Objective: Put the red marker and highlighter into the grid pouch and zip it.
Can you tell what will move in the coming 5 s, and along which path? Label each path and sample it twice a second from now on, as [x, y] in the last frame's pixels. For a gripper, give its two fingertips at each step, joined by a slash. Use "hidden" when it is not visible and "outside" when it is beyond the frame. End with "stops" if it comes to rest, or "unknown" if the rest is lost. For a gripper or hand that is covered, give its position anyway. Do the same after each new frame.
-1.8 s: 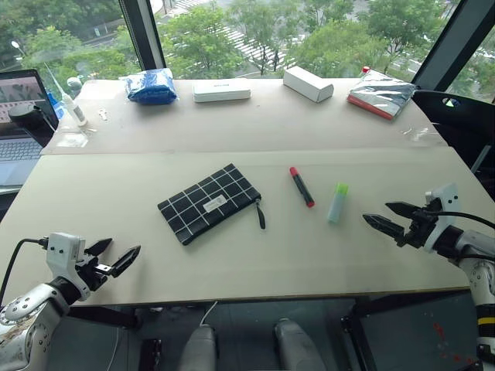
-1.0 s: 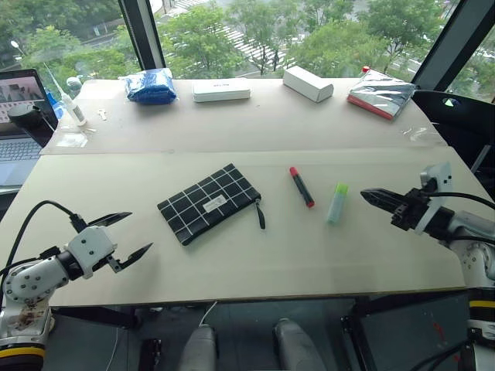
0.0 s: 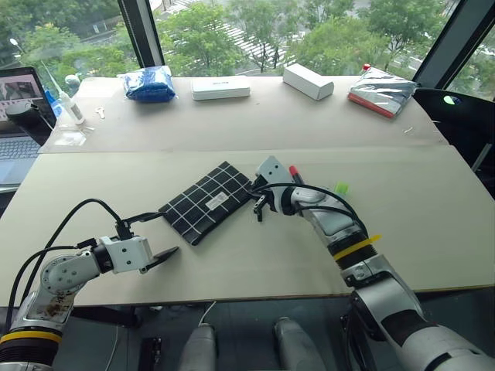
black grid pouch: [208, 202] [208, 202] [207, 202] [207, 202] [208, 202] [208, 202] [207, 199] [210, 194] [212, 192] stops
red and black marker: [302, 187] [302, 187] [302, 187] [302, 187] [302, 187] [302, 187] [302, 187] [299, 186] [287, 188] [271, 191] [261, 194]
left gripper: [167, 213]/[179, 247] [167, 213]/[180, 247] [174, 213]/[187, 247] [189, 214]/[203, 247] [201, 200]/[209, 232] [213, 214]/[216, 229] [218, 217]/[219, 222] [217, 203]/[217, 206] [216, 196]/[216, 200] stops
right gripper: [247, 191]/[251, 189] [246, 189]/[249, 186] [245, 187]/[248, 185] [245, 187]/[248, 185] [246, 187]/[249, 185] [246, 187]/[249, 185] [240, 190]/[248, 182] [263, 168]/[279, 159] [266, 170]/[286, 160] [254, 176]/[274, 165] [245, 183]/[265, 172]

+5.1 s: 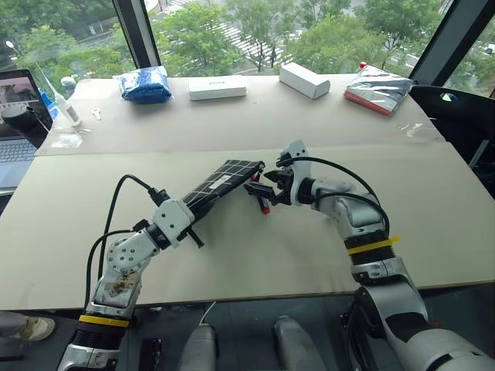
right gripper: [244, 185]/[264, 175] [247, 185]/[266, 175] [241, 179]/[254, 172] [240, 175]/[245, 171] [218, 200]/[221, 197] [210, 205]/[218, 193] [278, 187]/[290, 175] [316, 194]/[334, 188] [327, 200]/[346, 196] [325, 201]/[343, 197] [327, 198]/[341, 195]

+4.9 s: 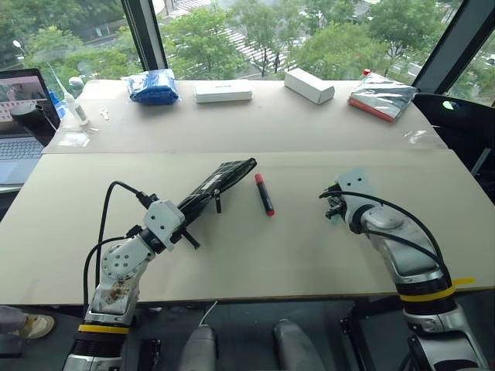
green highlighter: [335, 202] [334, 203] [335, 203] [332, 201] [319, 178] [279, 169] [261, 173] [250, 179] [232, 189] hidden hidden
right gripper: [327, 200]/[340, 196] [326, 191]/[346, 191] [324, 192]/[346, 194] [326, 201]/[339, 198] [319, 190]/[329, 184] [284, 177]/[288, 165] [267, 178]/[269, 165] [256, 182]/[257, 169] [232, 194]/[232, 177] [235, 192]/[235, 164] [262, 175]/[273, 147]

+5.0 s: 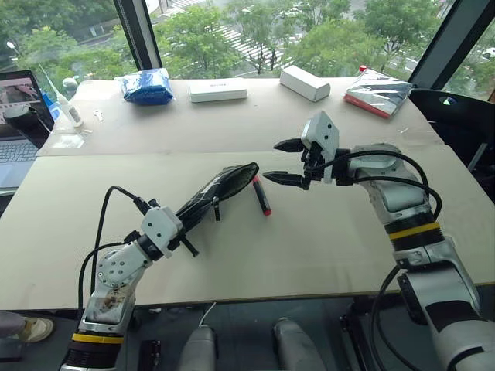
black grid pouch: [213, 194] [211, 193] [212, 192] [212, 192] [213, 192] [221, 195] [234, 201] [235, 202] [239, 204] stops
red and black marker: [264, 194] [264, 194] [265, 193] [281, 187] [302, 131] [280, 172] [270, 183] hidden hidden hidden hidden
left gripper: [210, 200]/[211, 203] [209, 200]/[210, 203] [210, 199]/[211, 202] [211, 199]/[212, 202] [212, 199]/[213, 202] [220, 200]/[220, 203] [231, 203]/[232, 206] [235, 202]/[236, 206] [236, 210]/[237, 213] stops
right gripper: [262, 175]/[273, 147] [256, 192]/[276, 177] [252, 199]/[271, 186] [273, 188]/[283, 181] [302, 138]/[307, 130] [283, 175]/[284, 166] [271, 185]/[271, 175] [247, 196]/[247, 185] [276, 166]/[285, 133] [249, 205]/[262, 182] [231, 227]/[242, 212]

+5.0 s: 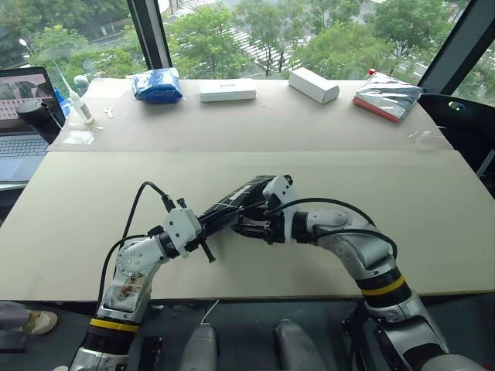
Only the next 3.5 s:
black grid pouch: [241, 204] [237, 203] [239, 203] [240, 202] [244, 201] [252, 206] [261, 210] [266, 211]
left gripper: [238, 208]/[239, 211] [236, 206]/[237, 209] [234, 211]/[235, 214] [235, 209]/[236, 212] [238, 207]/[239, 212] [241, 212]/[243, 225] [244, 217]/[247, 238] [234, 210]/[237, 235]
right gripper: [231, 227]/[242, 212] [239, 218]/[241, 214] [275, 203]/[278, 200] [285, 206]/[291, 197] [301, 206]/[310, 195] [317, 213]/[326, 201] [333, 220]/[342, 208] [340, 223]/[349, 211]

